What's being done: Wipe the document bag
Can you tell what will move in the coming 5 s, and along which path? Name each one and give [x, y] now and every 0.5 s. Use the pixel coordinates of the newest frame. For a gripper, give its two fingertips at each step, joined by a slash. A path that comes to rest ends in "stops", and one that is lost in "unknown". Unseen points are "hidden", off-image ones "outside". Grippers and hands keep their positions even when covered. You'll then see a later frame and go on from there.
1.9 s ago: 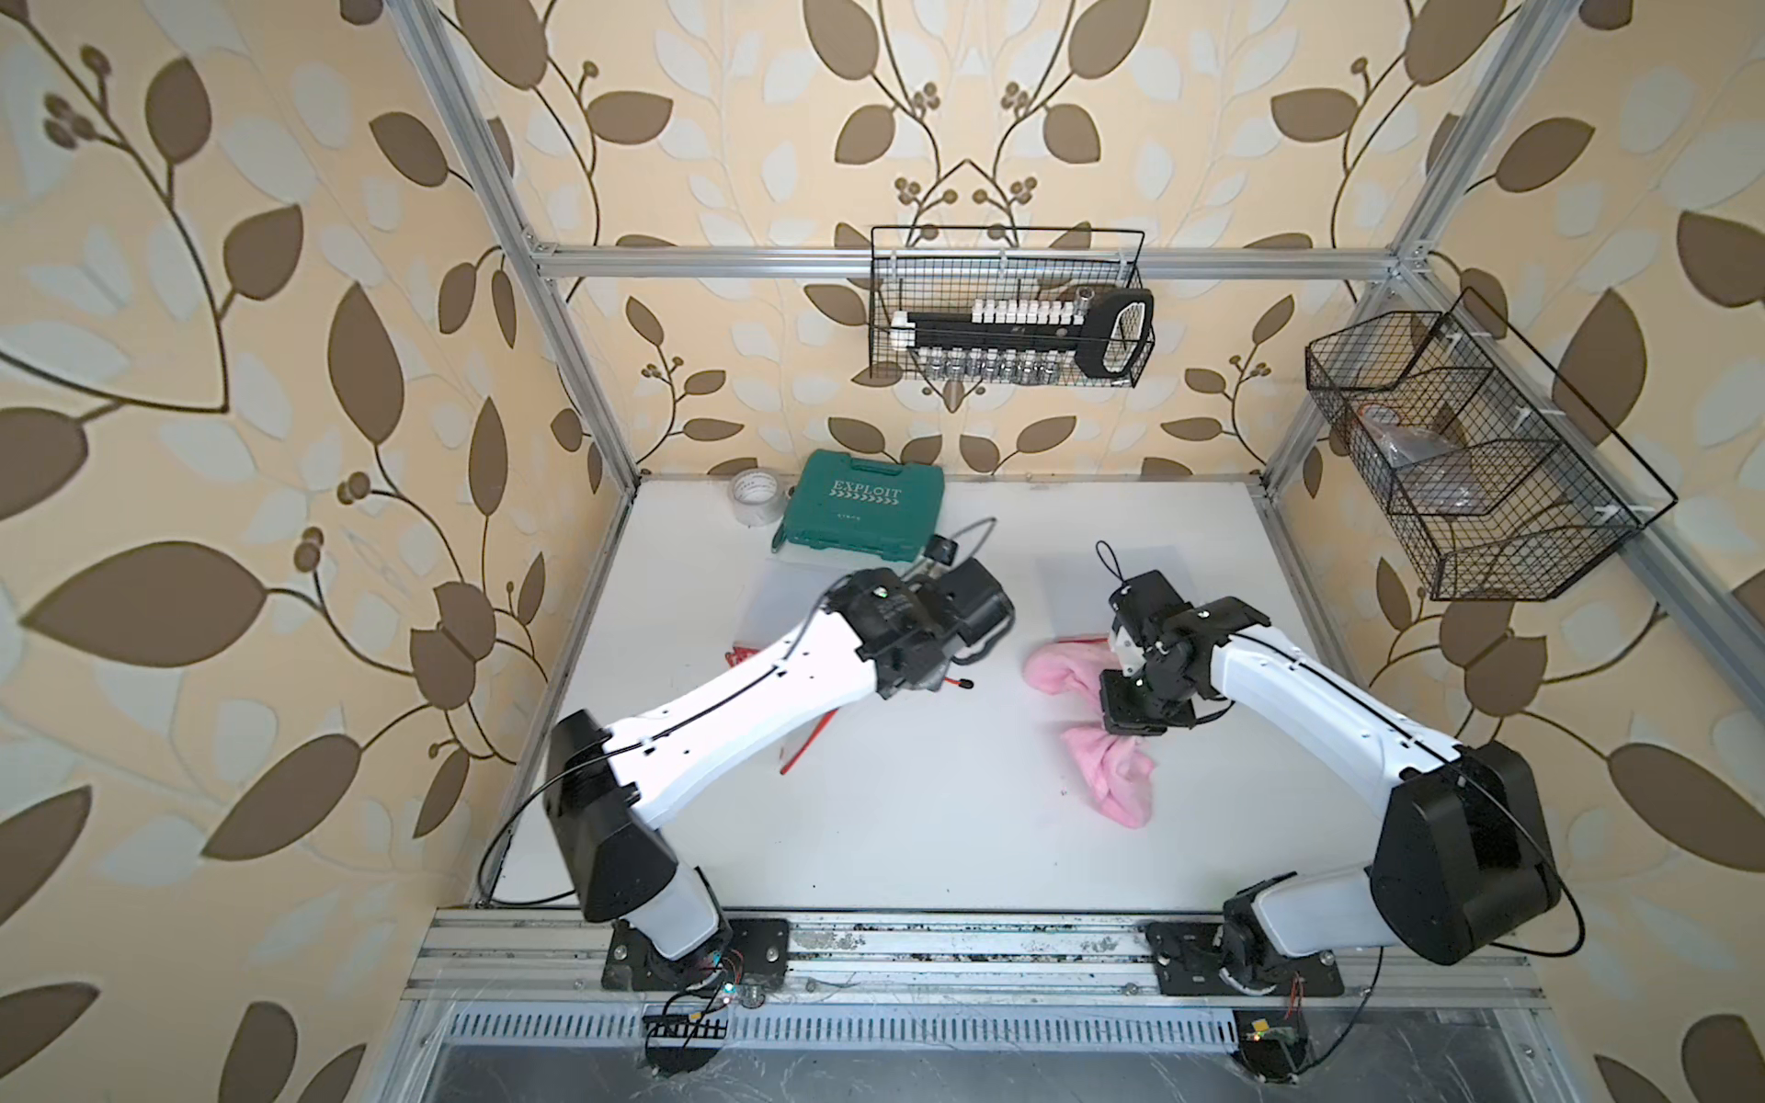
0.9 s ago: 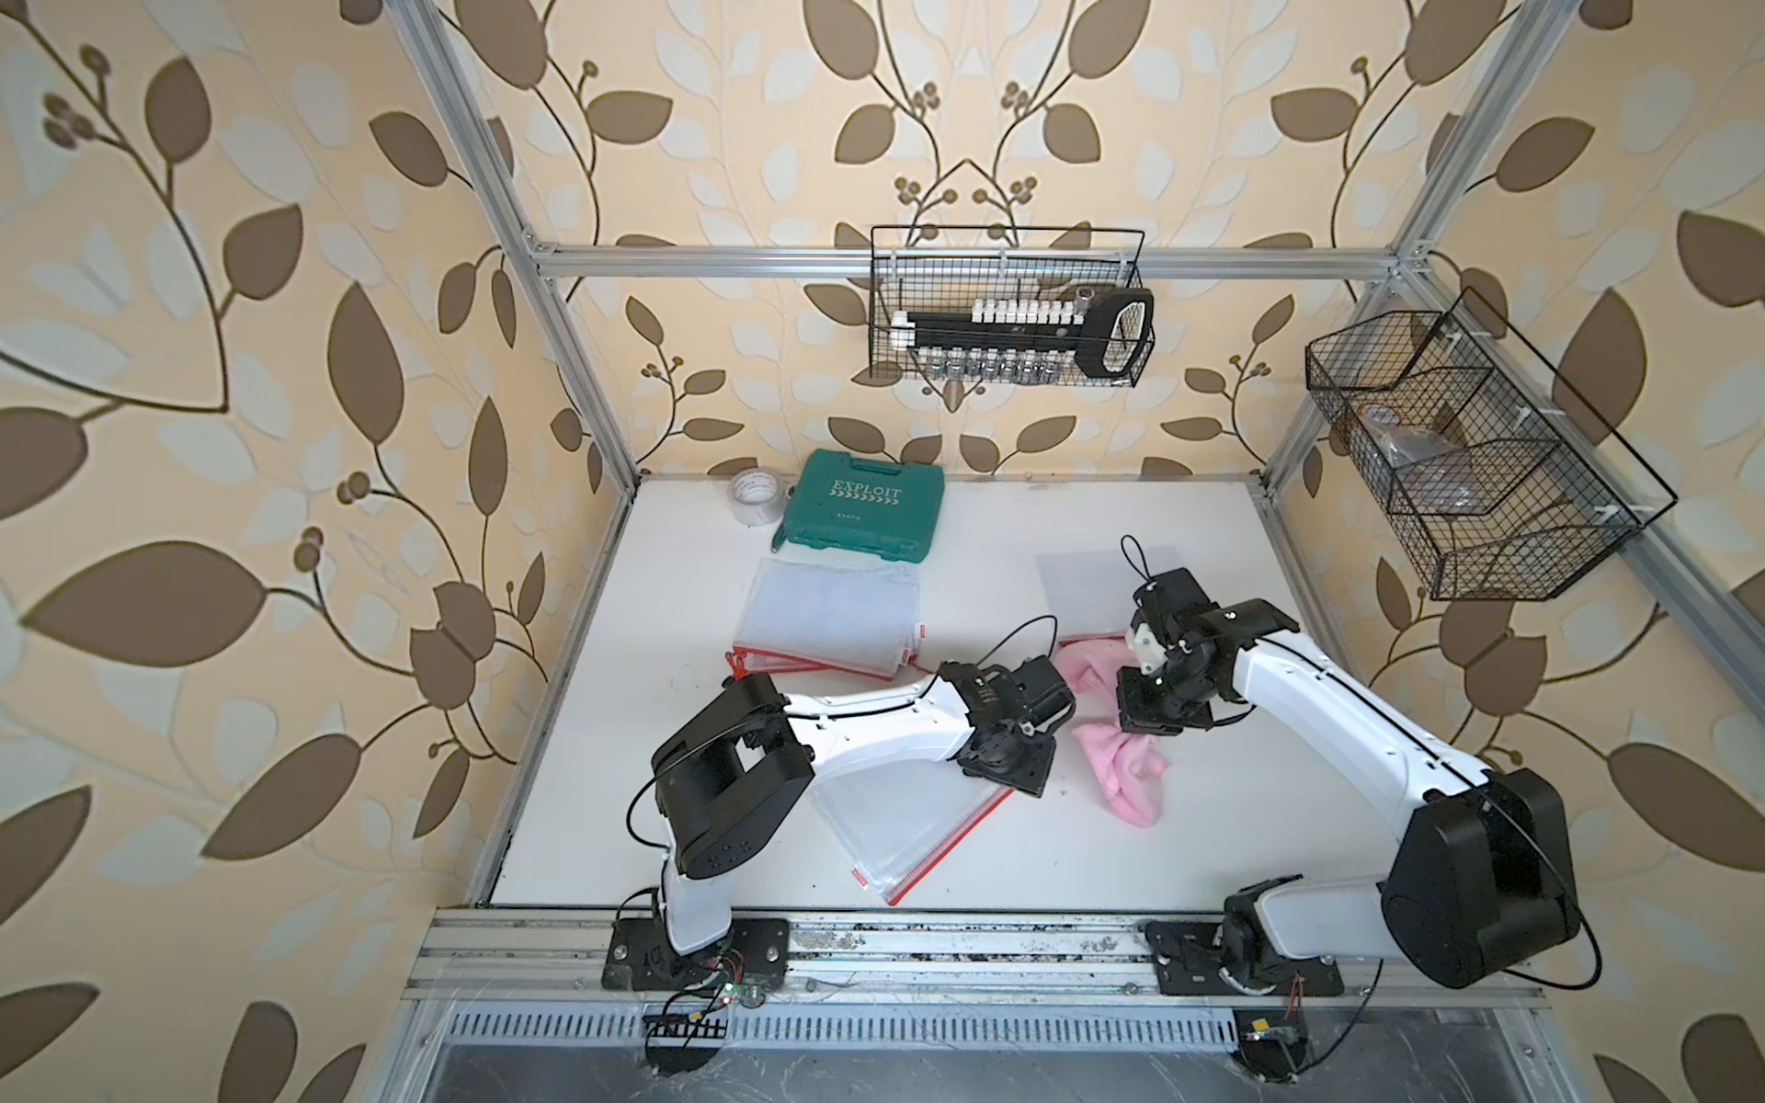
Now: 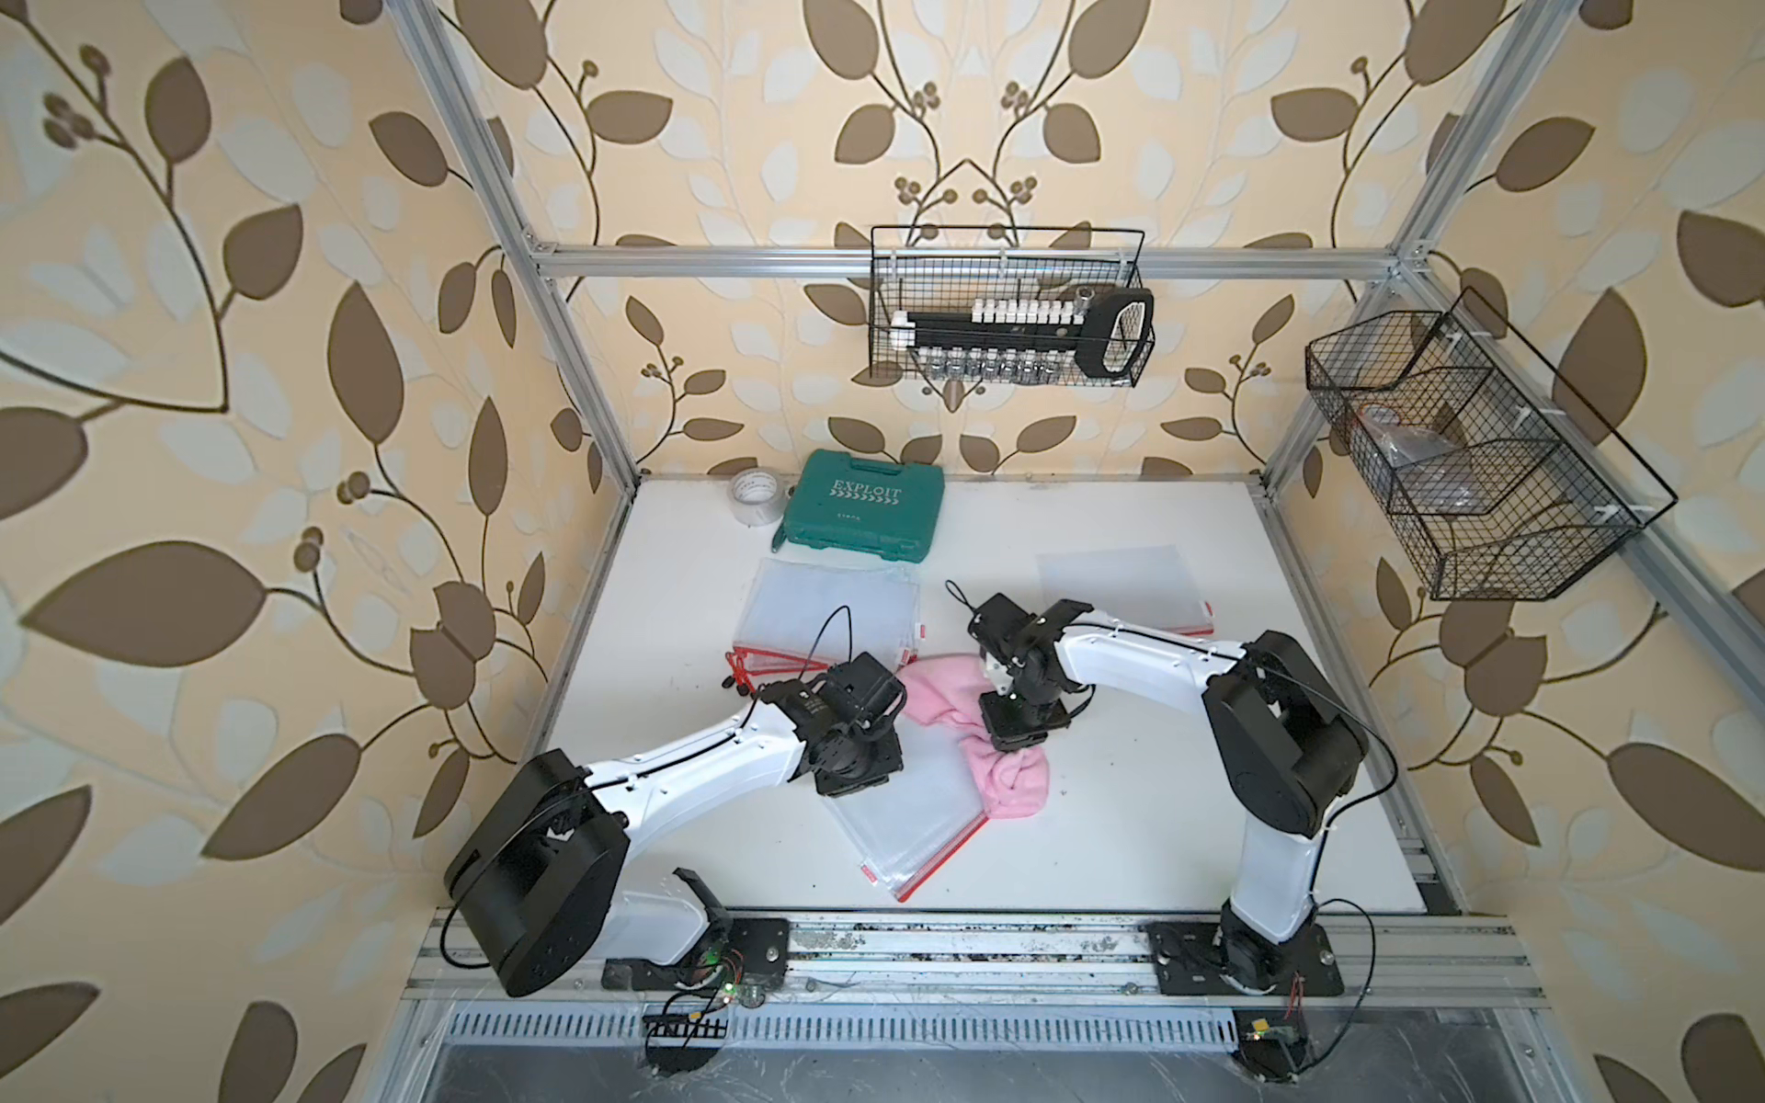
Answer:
pink cloth: [982, 728] [1040, 745] [968, 764] [1029, 748] [1044, 744] [1029, 748] [1043, 751] [1100, 752] [1127, 764] stops
translucent document bag with red zipper: [921, 783] [979, 780] [990, 780] [998, 778] [997, 772] [991, 762] [979, 757] [959, 760] stops
robot's left gripper: [878, 771]/[883, 770] [905, 772]/[910, 770] [915, 765]/[916, 765] [913, 763]/[913, 763] [909, 763]/[909, 763] [914, 762]/[914, 761] [913, 762]/[914, 762] [895, 761]/[895, 761] [854, 754]/[862, 752] [866, 725]/[894, 718] [942, 687]/[971, 681]
robot's right gripper: [1008, 749]/[1009, 749] [1068, 768]/[1070, 768] [959, 756]/[960, 756] [1070, 740]/[1072, 740] [961, 820]/[962, 819] [1072, 776]/[1073, 776] [981, 760]/[982, 760] [1125, 749]/[1127, 749] [1142, 783]/[1154, 785] [1119, 752]/[1195, 771] [1123, 752]/[1200, 768]

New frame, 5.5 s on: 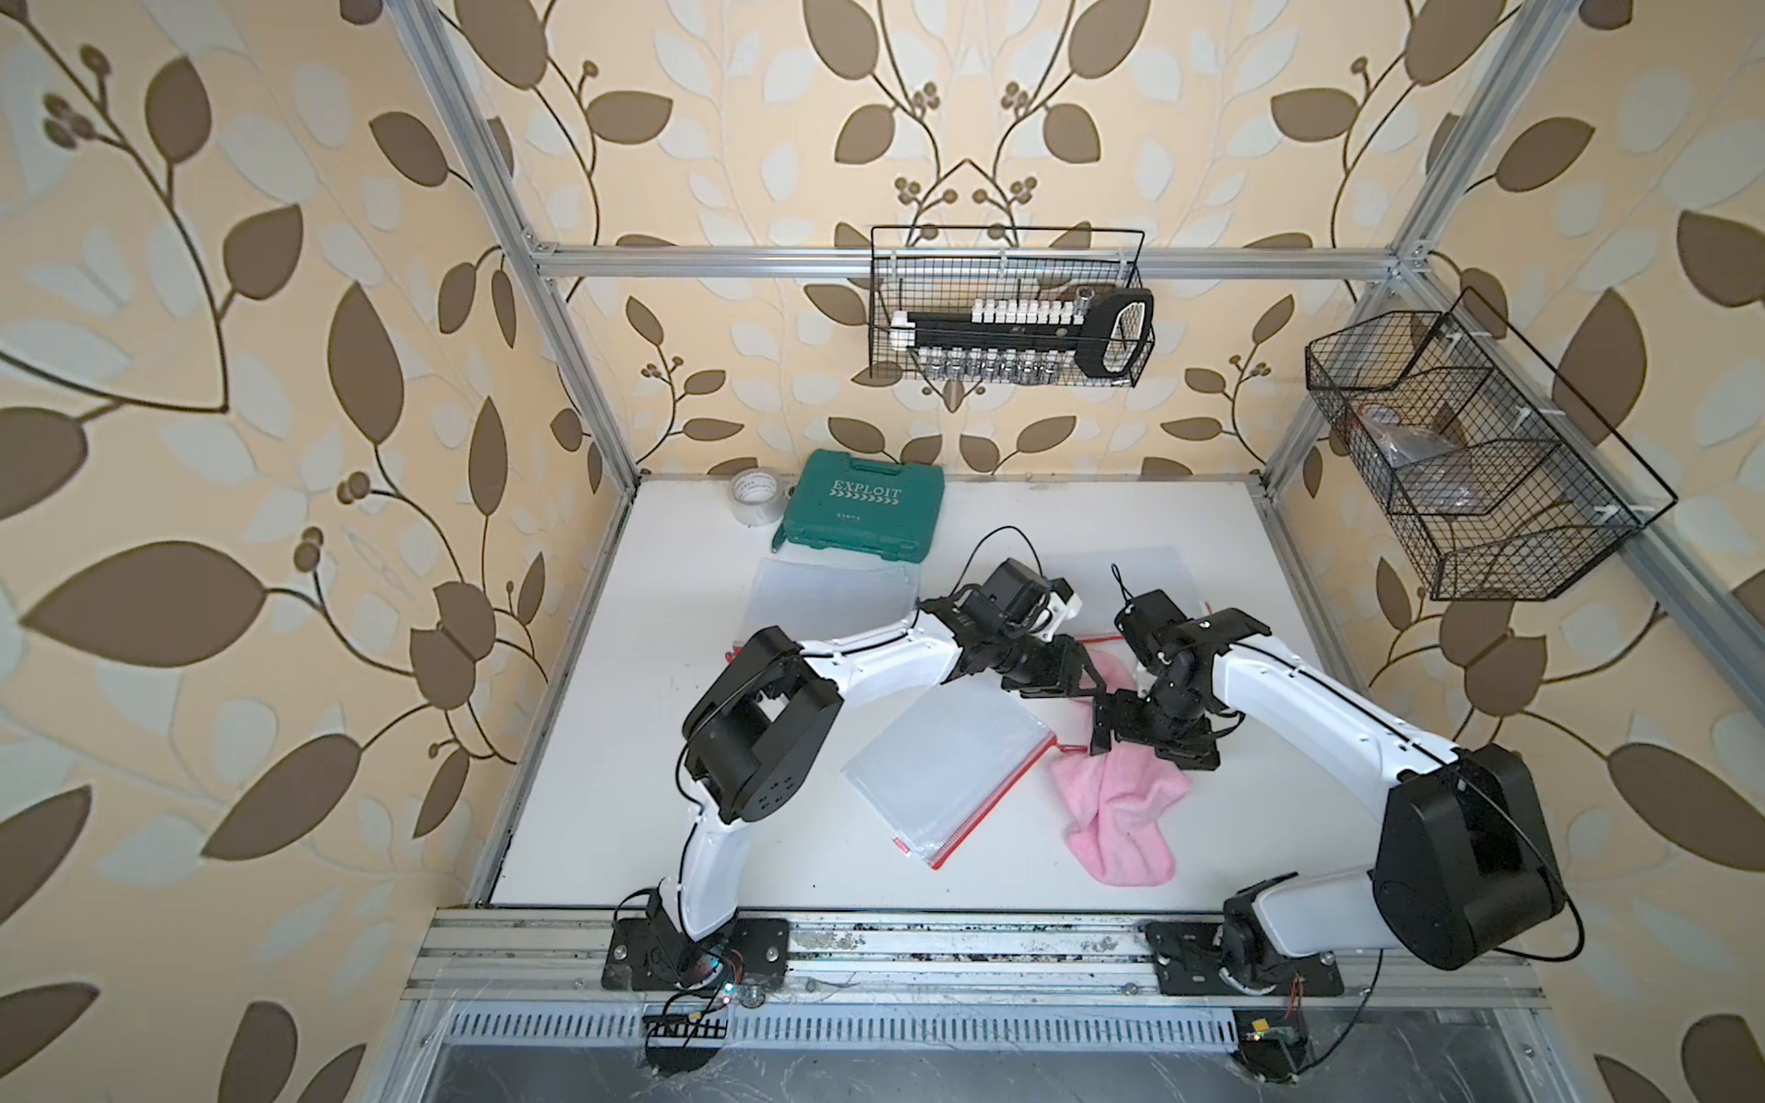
translucent document bag with red zipper: [952, 761] [952, 761] [952, 761] [952, 761] [952, 761] [949, 763] [979, 718] [1017, 661] [1059, 609] [1089, 579] [1100, 593]
robot's left gripper: [1083, 693]/[1108, 692] [1101, 754]/[1123, 753] [1092, 734]/[1123, 734] [975, 695]/[1003, 689] [934, 751]/[963, 746] [932, 755]/[959, 751] [935, 753]/[961, 748] [892, 690]/[926, 681] [877, 656]/[911, 646] [845, 642]/[878, 629] [829, 636]/[861, 621]
robot's right gripper: [1096, 751]/[1170, 766] [1117, 740]/[1194, 759] [1127, 721]/[1179, 735] [1064, 686]/[1091, 694] [1022, 714]/[1050, 720] [991, 727]/[1018, 732] [997, 740]/[998, 740] [1028, 607]/[1030, 607] [1115, 581]/[1116, 581] [1143, 553]/[1144, 552] [1158, 582]/[1159, 581]

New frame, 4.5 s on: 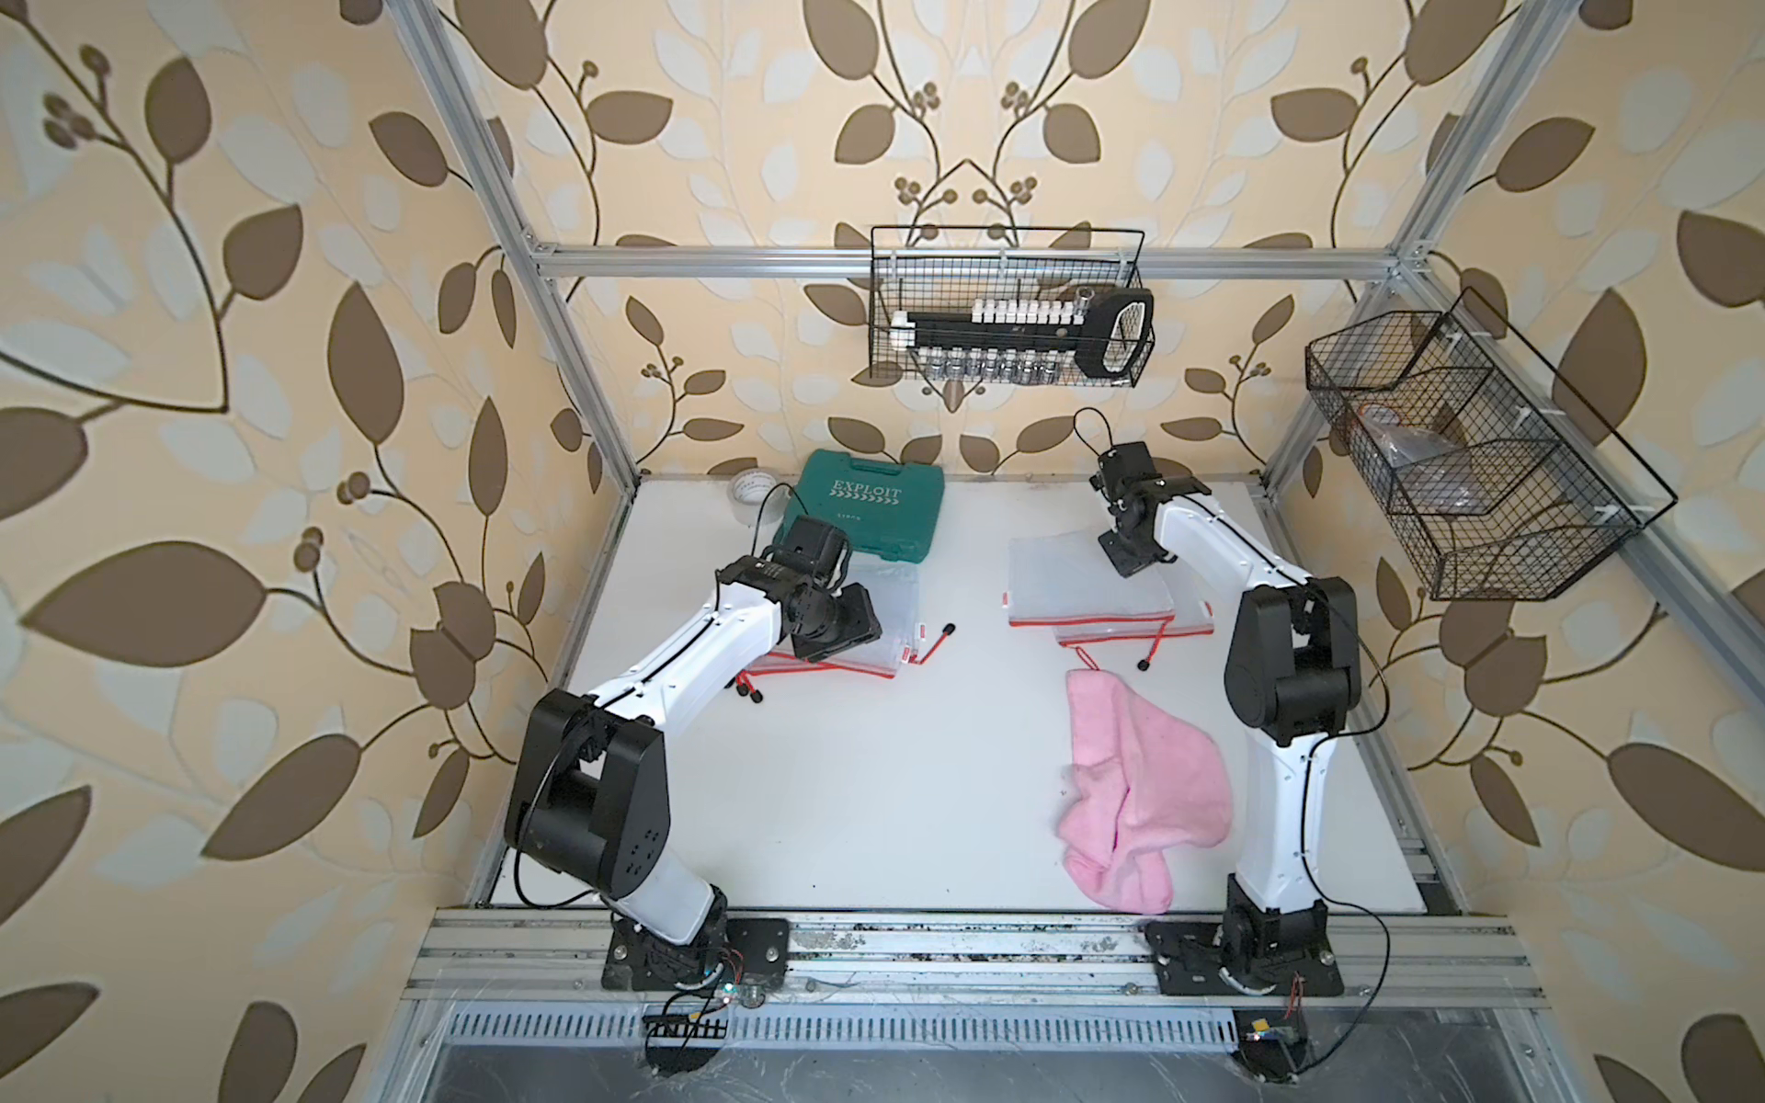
translucent document bag with red zipper: [1089, 579] [1100, 593] [1110, 594] [1119, 595] stops
robot's left gripper: [845, 642]/[878, 629] [829, 636]/[861, 621] [828, 637]/[860, 623] [829, 639]/[860, 624] [781, 645]/[813, 621] [729, 652]/[754, 623] [726, 645]/[749, 617] [734, 640]/[752, 617] [739, 629]/[759, 607] stops
robot's right gripper: [1143, 553]/[1144, 552] [1158, 581]/[1159, 581] [1183, 571]/[1184, 570] [1163, 584]/[1201, 553] [1094, 534]/[1150, 507] [925, 579]/[927, 579] [895, 638]/[897, 638] stops

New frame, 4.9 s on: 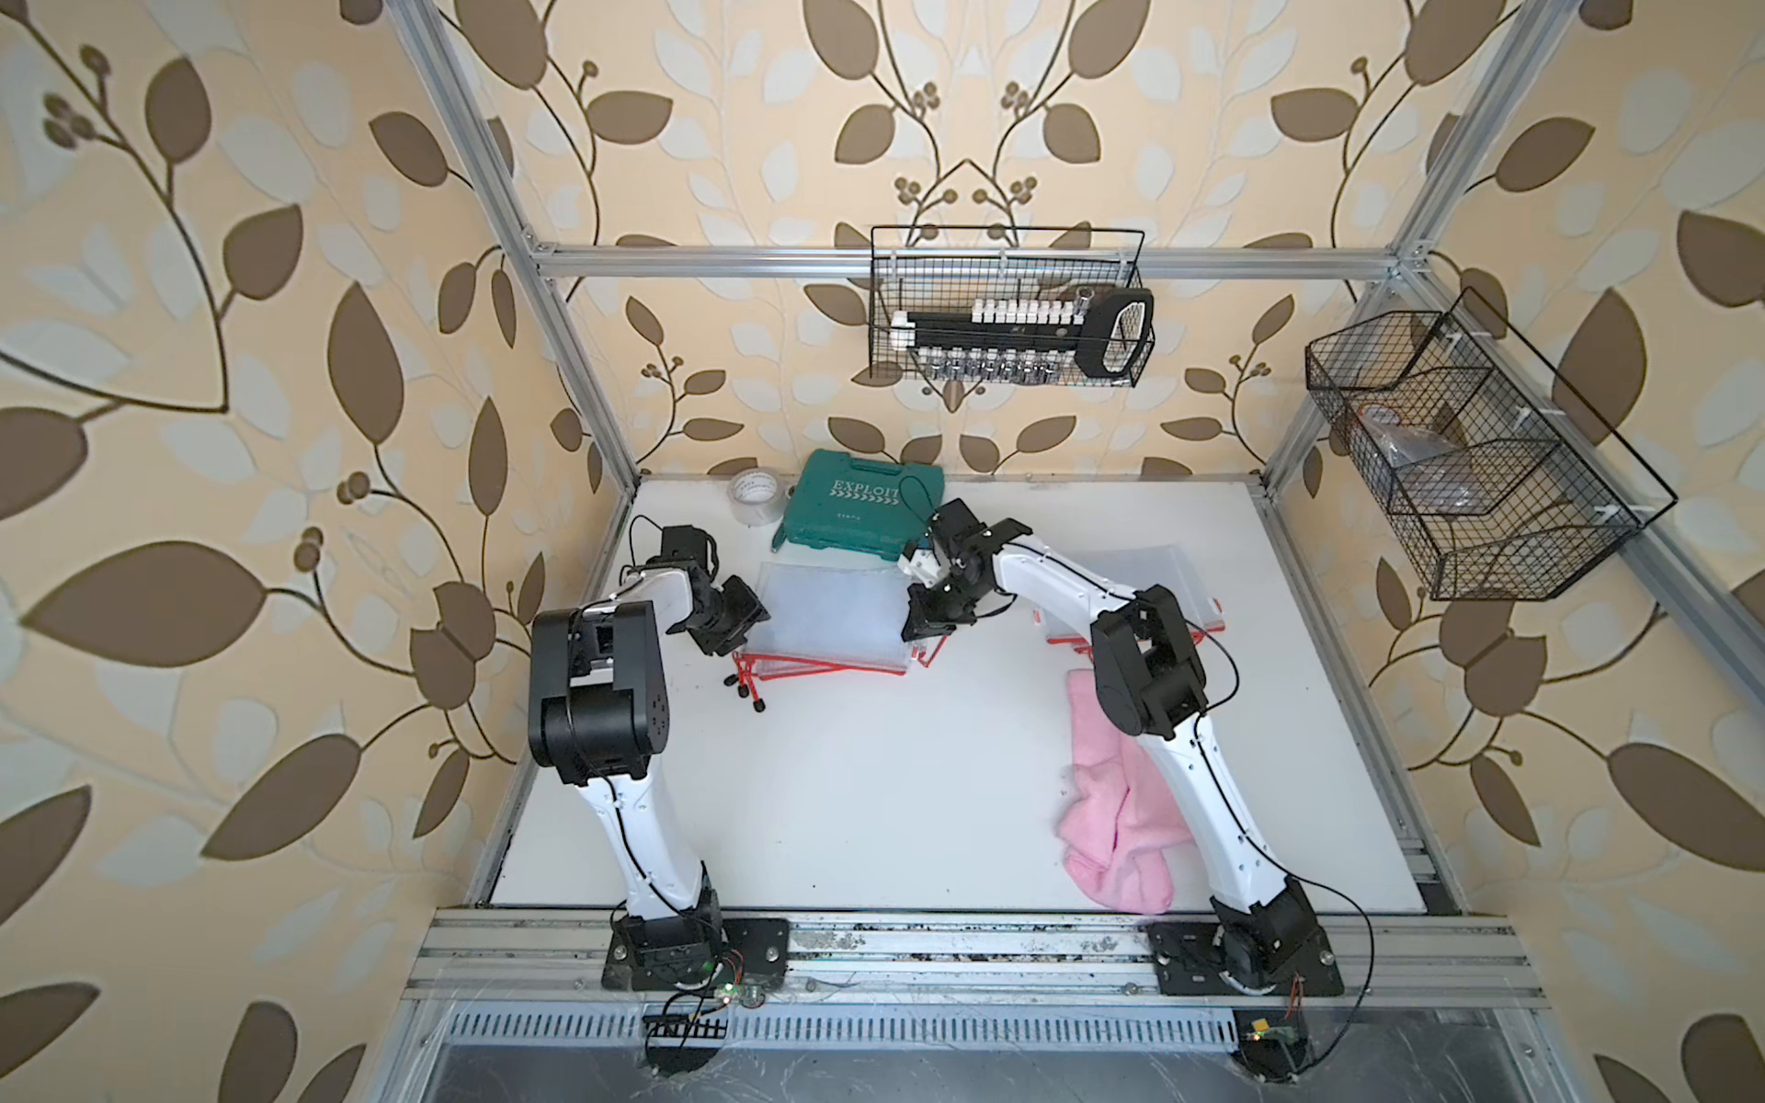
pink cloth: [1136, 794] [1136, 794] [1136, 794] [1136, 794] [1136, 794] [1136, 794] [1136, 794] [1136, 794] [1136, 794] [1096, 787] [994, 770]
translucent document bag with red zipper: [833, 615] [835, 613] [837, 610] [840, 608] [841, 607] [842, 603] [851, 613] [874, 672] [896, 731] [913, 765] [919, 760]
robot's left gripper: [744, 637]/[766, 616] [755, 634]/[774, 616] [768, 632]/[781, 618] [786, 626]/[798, 606] [777, 621]/[788, 603] [777, 613]/[777, 612] [771, 579]/[771, 578] [782, 578]/[782, 577] [843, 727]/[844, 727] [838, 779]/[839, 778] [851, 776]/[852, 775]
robot's right gripper: [907, 635]/[908, 635] [908, 636]/[909, 636] [908, 636]/[909, 636] [907, 636]/[908, 636] [907, 636]/[908, 636] [906, 636]/[907, 636] [888, 613]/[923, 615] [954, 613]/[1010, 607] [1070, 741]/[1141, 732] [1089, 797]/[1138, 798] [1068, 736]/[1070, 736]

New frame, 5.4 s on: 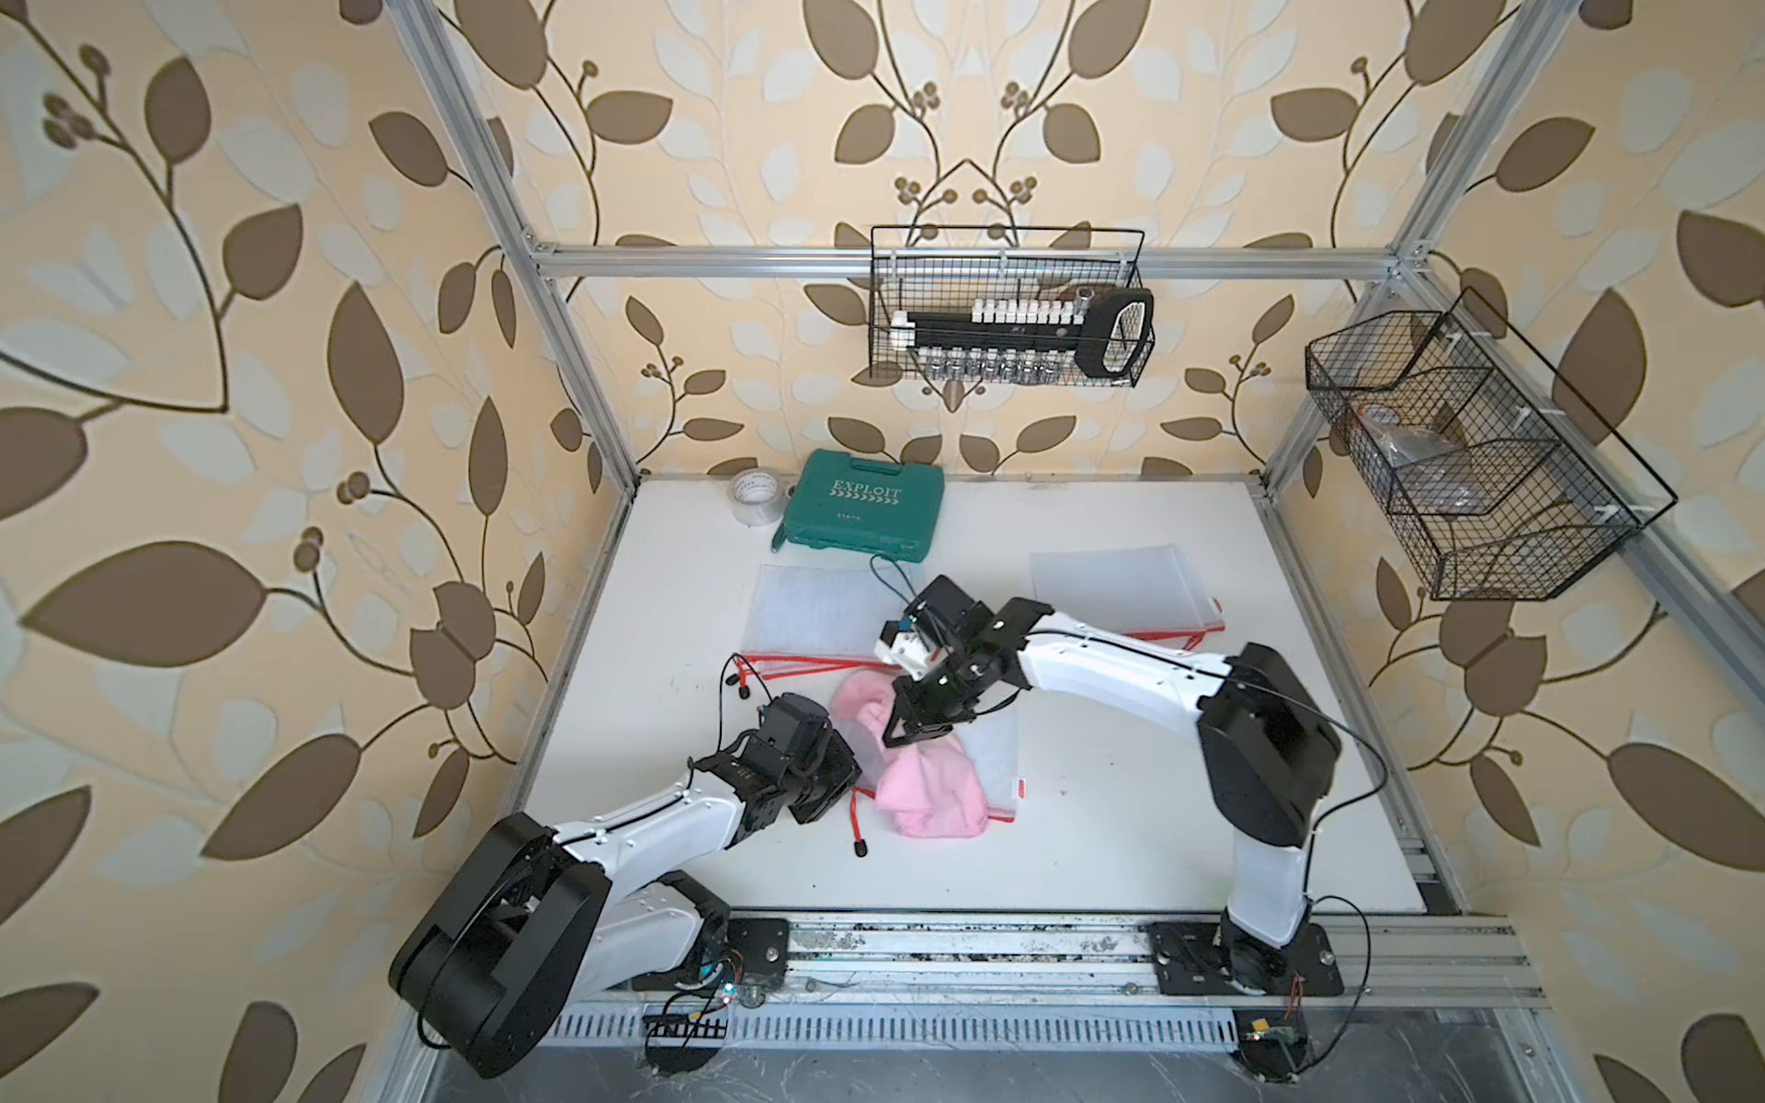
pink cloth: [913, 756] [940, 750] [968, 745] [996, 739] [885, 769] [993, 758] [863, 750] [997, 745] [1032, 749] [1044, 754] [1076, 761]
translucent document bag with red zipper: [924, 756] [927, 754] [929, 752] [932, 750] [927, 750] [924, 747] [916, 750] [913, 745] [895, 736] [872, 724] [824, 680]
robot's left gripper: [856, 772]/[856, 770] [855, 772]/[856, 771] [856, 769]/[856, 768] [855, 769]/[856, 769] [851, 769]/[852, 768] [846, 760]/[847, 759] [839, 763]/[840, 762] [832, 751]/[833, 751] [833, 754]/[834, 753] [811, 735]/[812, 734] [767, 655]/[769, 654]
robot's right gripper: [888, 741]/[889, 741] [1000, 722]/[1002, 722] [880, 746]/[881, 746] [1009, 723]/[1010, 723] [863, 750]/[864, 750] [997, 750]/[998, 750] [853, 733]/[854, 732] [999, 750]/[1000, 749] [852, 753]/[853, 753] [1006, 749]/[1007, 748] [1093, 740]/[1094, 740]

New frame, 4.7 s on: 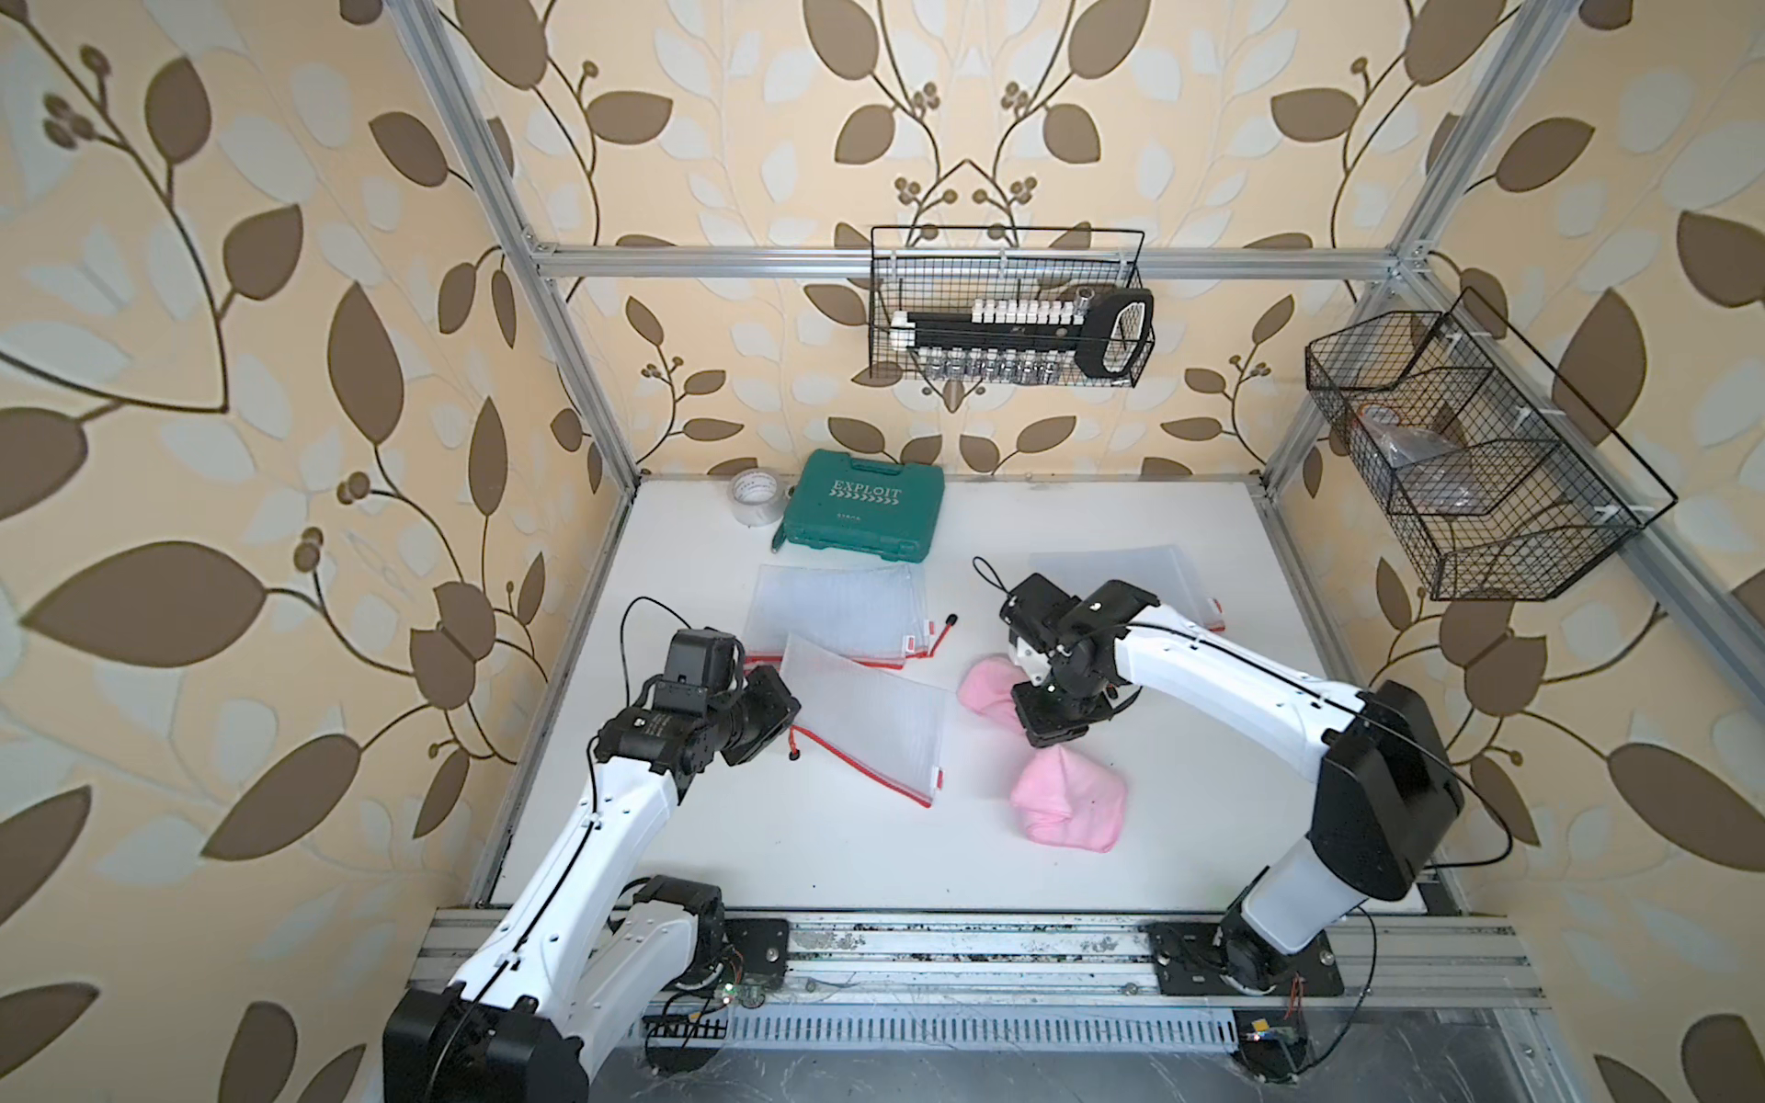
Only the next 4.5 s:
pink cloth: [1048, 756] [1095, 764] [1070, 791] stops
translucent document bag with red zipper: [863, 720] [797, 654] [769, 684] [780, 689] [780, 703] [821, 717] [843, 722] [862, 728] [893, 737] [918, 746]
robot's left gripper: [794, 705]/[795, 704] [754, 626]/[755, 625] [747, 632]/[748, 632] [756, 634]/[757, 634] [811, 648]/[812, 648] [886, 700]/[888, 700] [902, 697]/[904, 697] [903, 698]/[911, 699] [860, 704]/[891, 704] [870, 743]/[877, 742]
robot's right gripper: [1040, 741]/[1042, 741] [1087, 751]/[1088, 750] [1009, 787]/[1064, 774] [1022, 775]/[1085, 758] [1028, 719]/[1093, 710] [948, 637]/[996, 655] [888, 659]/[915, 675] [902, 670]/[903, 670] [996, 713]/[997, 713] [992, 722]/[993, 722]

